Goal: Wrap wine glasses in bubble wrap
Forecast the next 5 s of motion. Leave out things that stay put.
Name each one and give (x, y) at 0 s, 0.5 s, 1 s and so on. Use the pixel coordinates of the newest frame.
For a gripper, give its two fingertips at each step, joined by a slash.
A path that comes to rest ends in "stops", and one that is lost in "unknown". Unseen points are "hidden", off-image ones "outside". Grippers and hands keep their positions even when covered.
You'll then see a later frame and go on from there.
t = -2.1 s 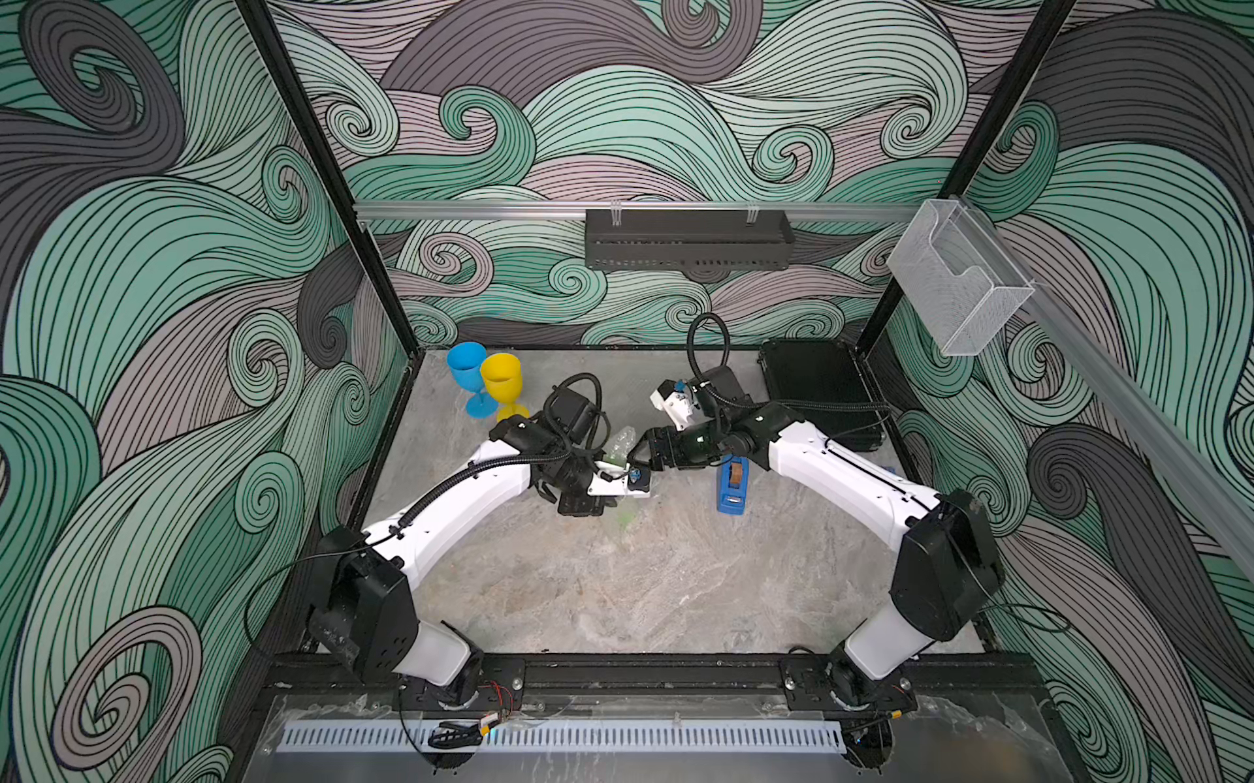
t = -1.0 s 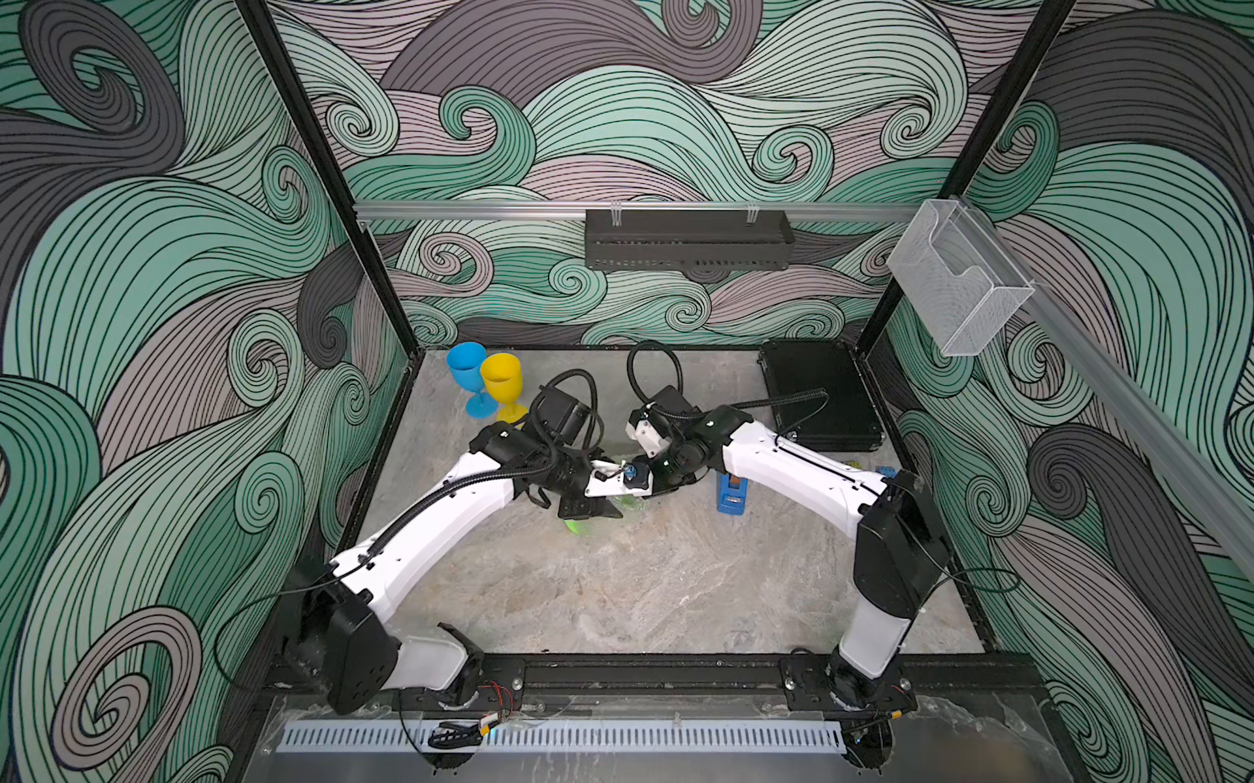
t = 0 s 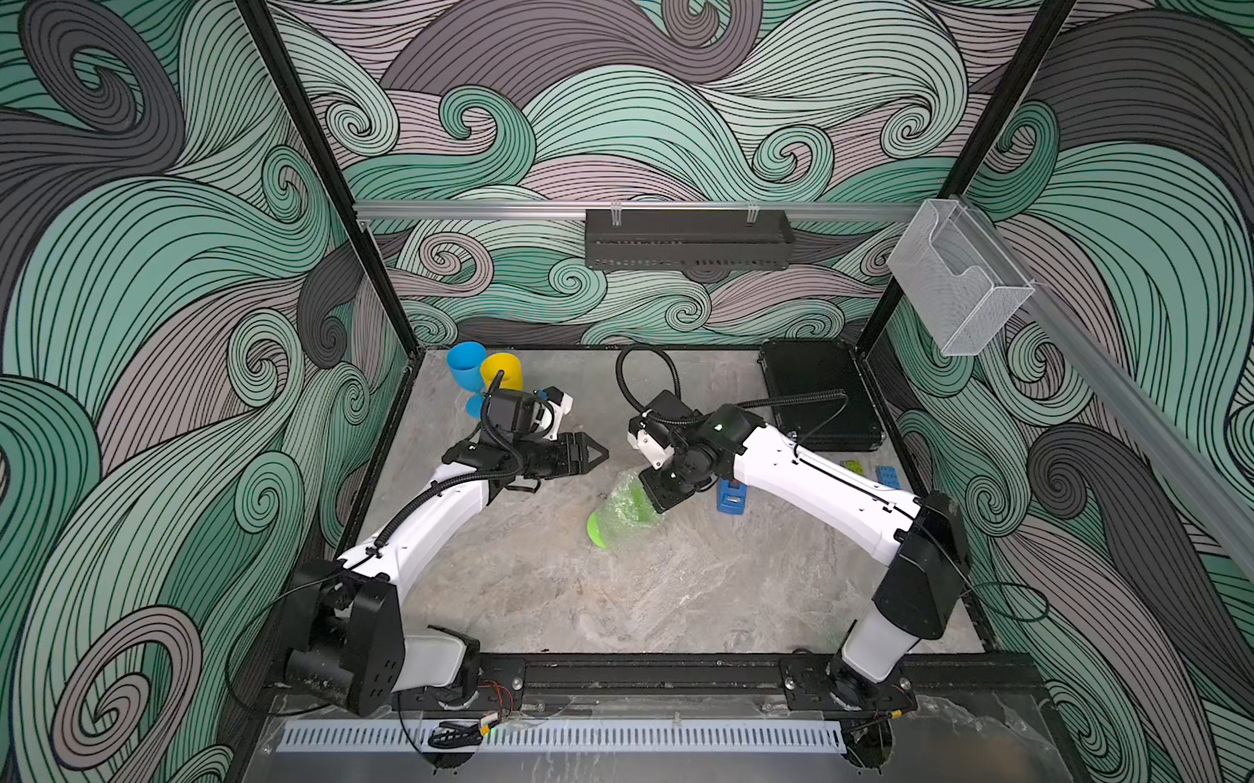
green wine glass in bubble wrap: (625, 509) (625, 512) (625, 515) (624, 516) (615, 513) (556, 476) (498, 438) (430, 413) stops
robot's left gripper: (584, 459)/(607, 454) (610, 477)/(631, 469) (613, 494)/(628, 494) (616, 489)/(630, 494) (616, 496)/(621, 498) (590, 499)/(592, 500) (481, 427)/(483, 428) (400, 391)/(403, 391) (404, 398)/(406, 398) (390, 395)/(414, 398) (366, 366)/(411, 372)
robot's right gripper: (654, 498)/(655, 497) (653, 501)/(654, 500) (651, 500)/(652, 499) (650, 499)/(651, 498) (635, 499)/(650, 492) (671, 486)/(692, 478) (736, 474)/(781, 467) (728, 481)/(774, 477) (728, 481)/(773, 477) (725, 482)/(770, 478) (720, 476)/(759, 472)

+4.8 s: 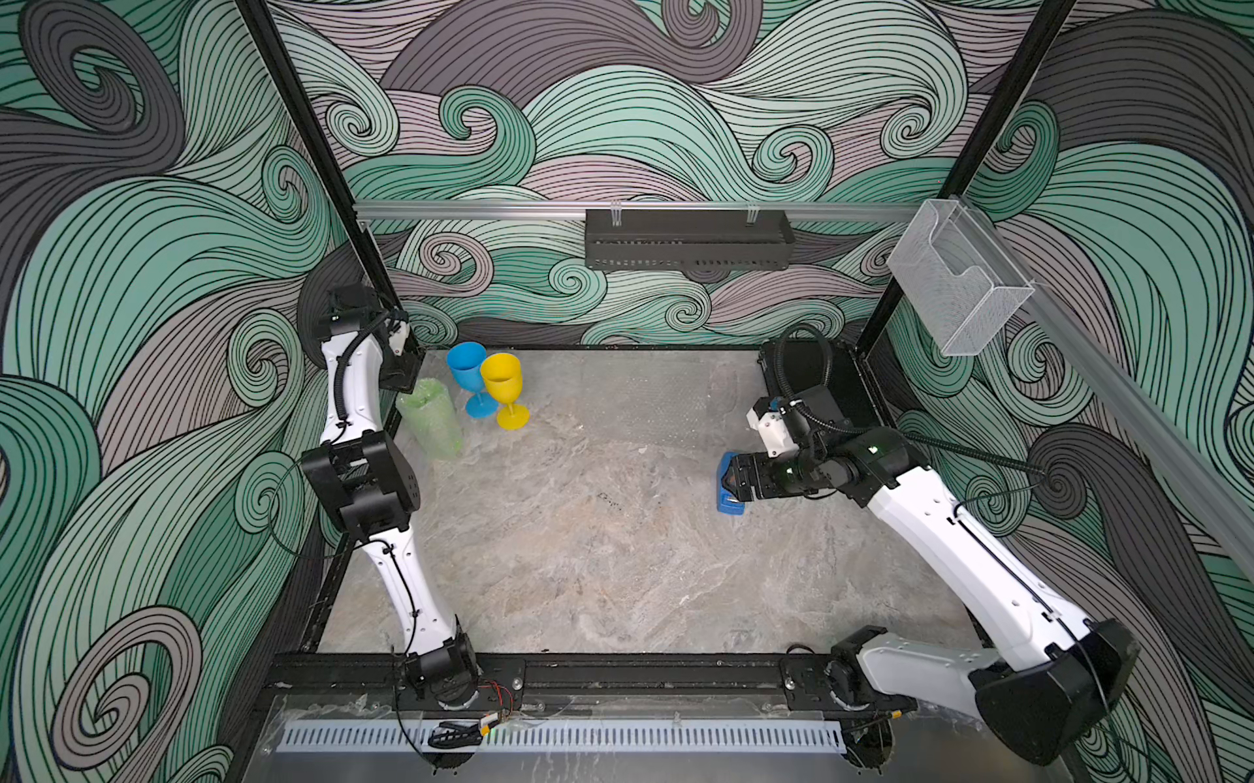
clear bubble wrap sheet: (651, 403) (651, 403) (651, 403) (651, 403) (651, 405) (653, 411) (660, 441) (675, 506) (676, 522) (676, 523) (660, 530)
robot's left gripper: (377, 380)/(411, 385) (370, 365)/(432, 371) (447, 455)/(499, 457) (470, 473)/(517, 475) (473, 471)/(519, 473) (475, 471)/(521, 474) (476, 471)/(522, 476) (468, 454)/(517, 462) (467, 424)/(517, 436) (470, 396)/(504, 404) (474, 379)/(508, 389)
robot's right gripper: (724, 483)/(767, 479) (706, 450)/(737, 448) (691, 440)/(712, 439) (688, 445)/(708, 444) (694, 452)/(706, 450) (703, 450)/(704, 450) (692, 481)/(693, 480) (717, 573)/(717, 573) (708, 546)/(727, 538) (617, 540)/(622, 538) (589, 566)/(594, 564)

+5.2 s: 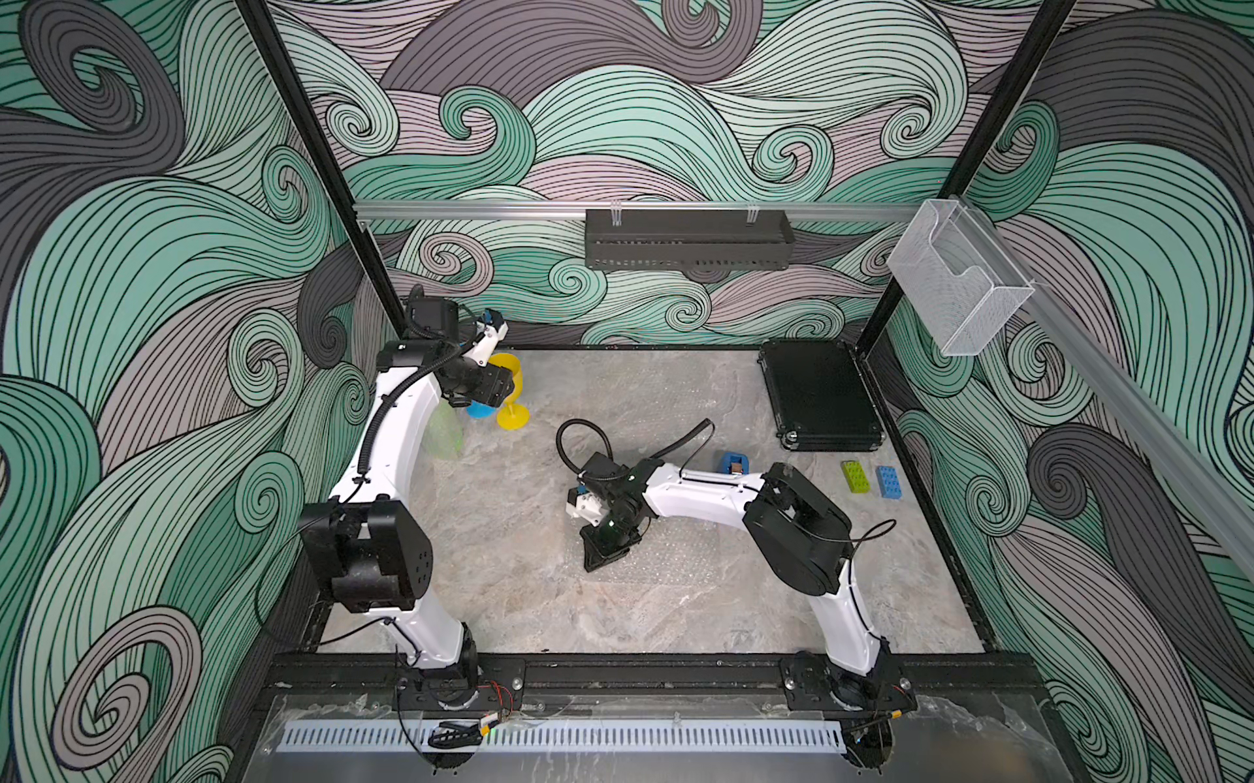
yellow wine glass: (505, 388) (505, 389) (517, 405) (546, 432) (581, 460) (615, 487) (640, 503) (665, 514) (658, 521) stops
robot's left gripper: (480, 375)/(512, 387) (504, 359)/(527, 372) (526, 389)/(527, 390) (565, 408)/(566, 409) (604, 469)/(605, 470) (609, 477)/(609, 479) (597, 449)/(617, 472) (596, 499)/(626, 486) (626, 498)/(657, 483) (625, 511)/(657, 497) (625, 513)/(656, 501)
robot's right gripper: (587, 568)/(593, 566) (621, 542)/(638, 530) (701, 518)/(726, 506) (690, 499)/(714, 484) (649, 515)/(665, 495) (629, 516)/(634, 509) (648, 542)/(651, 541) (660, 549)/(662, 550) stops

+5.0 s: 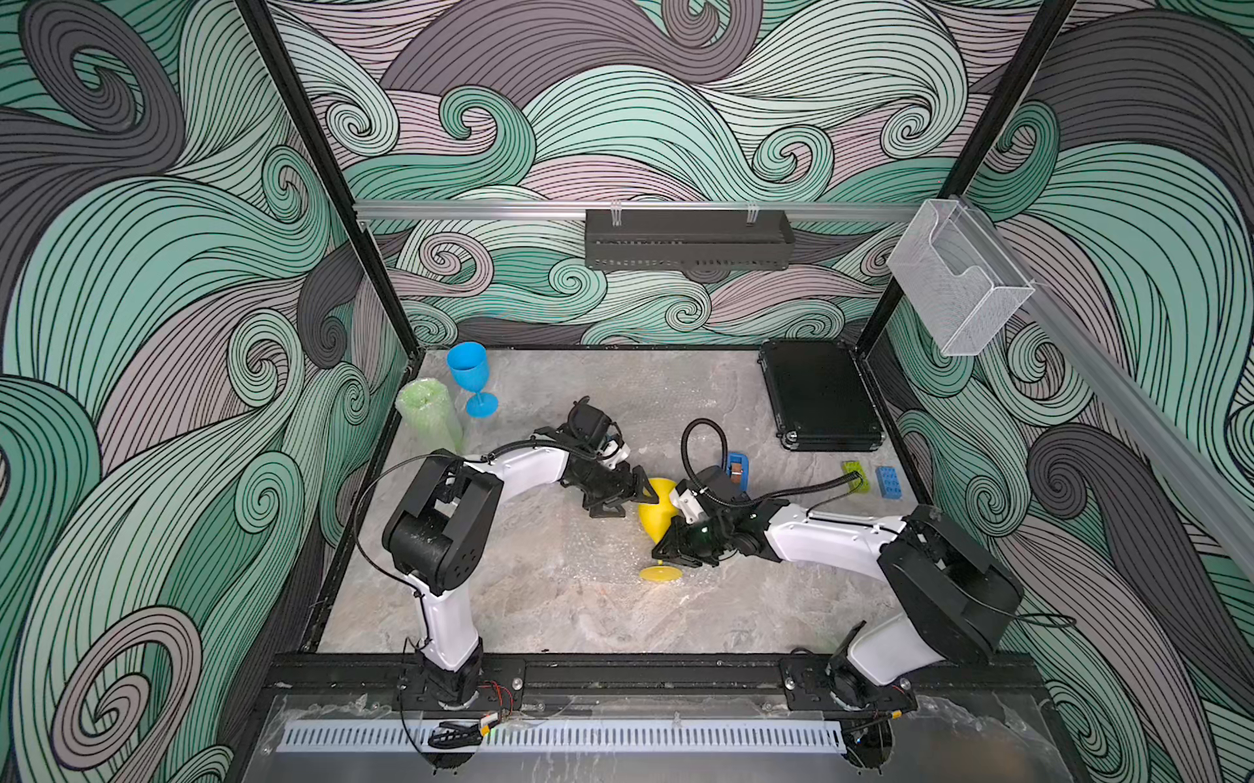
robot's right gripper: (653, 555)/(658, 557) (679, 533)/(696, 538) (704, 544)/(725, 553) (684, 534)/(695, 541) (692, 534)/(692, 534) (674, 529)/(675, 529) (658, 528)/(658, 528) (650, 529)/(651, 530) (659, 512)/(671, 516) (657, 492)/(686, 504) (649, 488)/(677, 501)

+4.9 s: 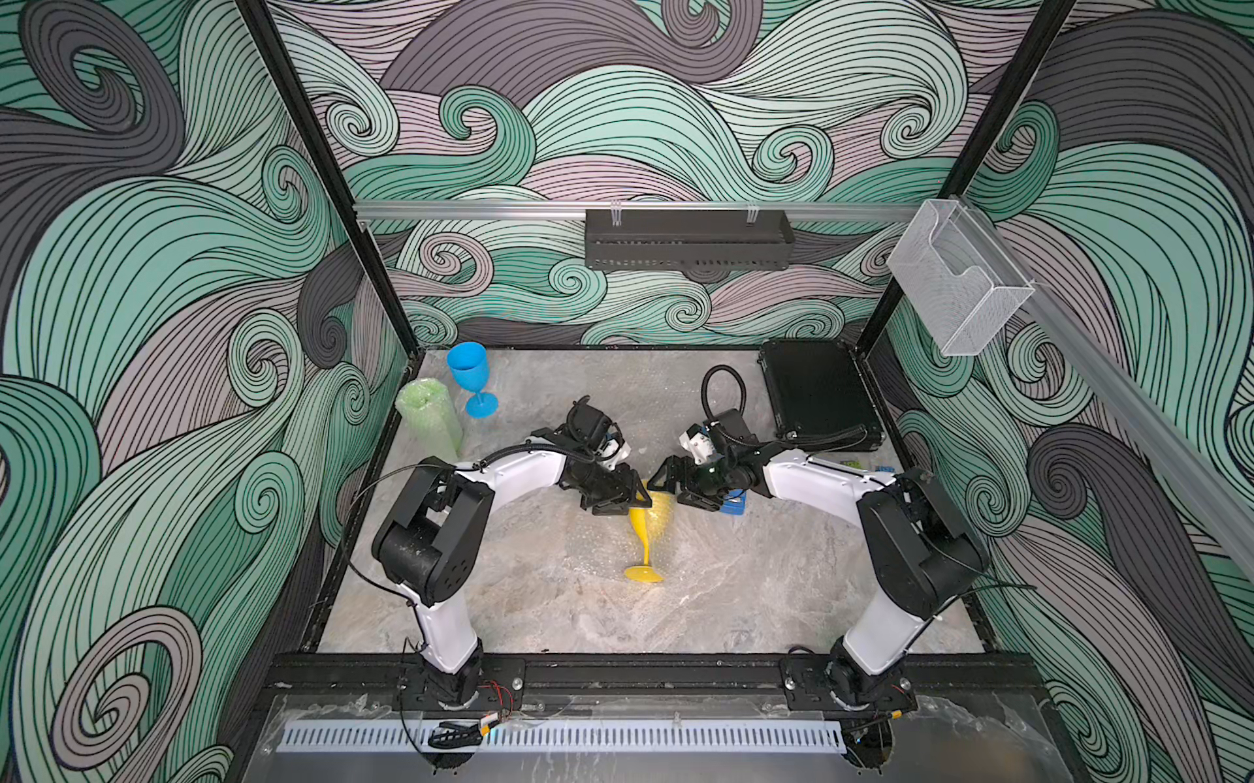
robot's left gripper: (629, 511)/(650, 505) (623, 521)/(649, 514) (637, 543)/(653, 539) (639, 550)/(641, 550) (631, 559)/(640, 557) (582, 511)/(603, 507) (568, 516)/(588, 509) (577, 505)/(585, 500) (584, 501)/(585, 501) (610, 488)/(611, 487) (633, 490)/(634, 489)

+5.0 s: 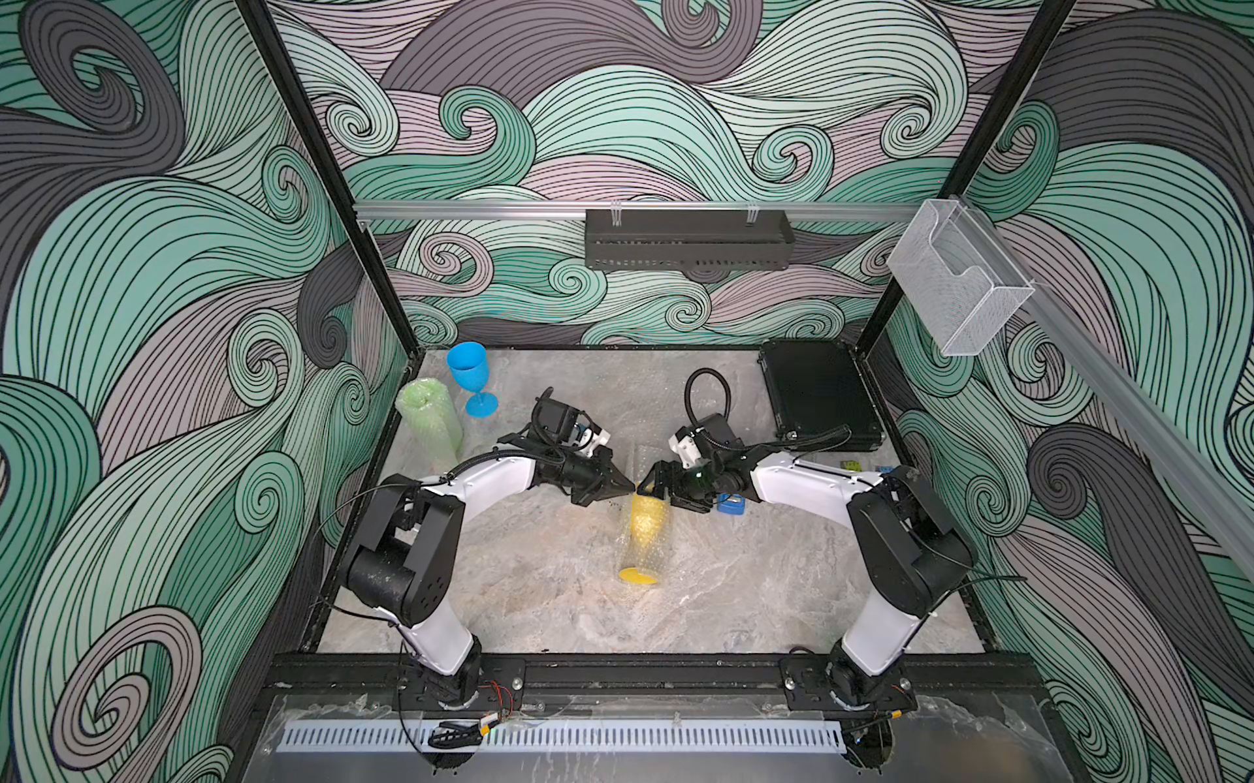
robot's left gripper: (633, 490)/(634, 489) (645, 499)/(646, 498) (645, 500)/(646, 499) (645, 512)/(647, 510) (569, 521)/(590, 510) (576, 521)/(590, 513) (587, 511)/(588, 510) (618, 496)/(619, 495) (637, 502)/(638, 502) (645, 508)/(646, 507) (646, 516)/(653, 512)

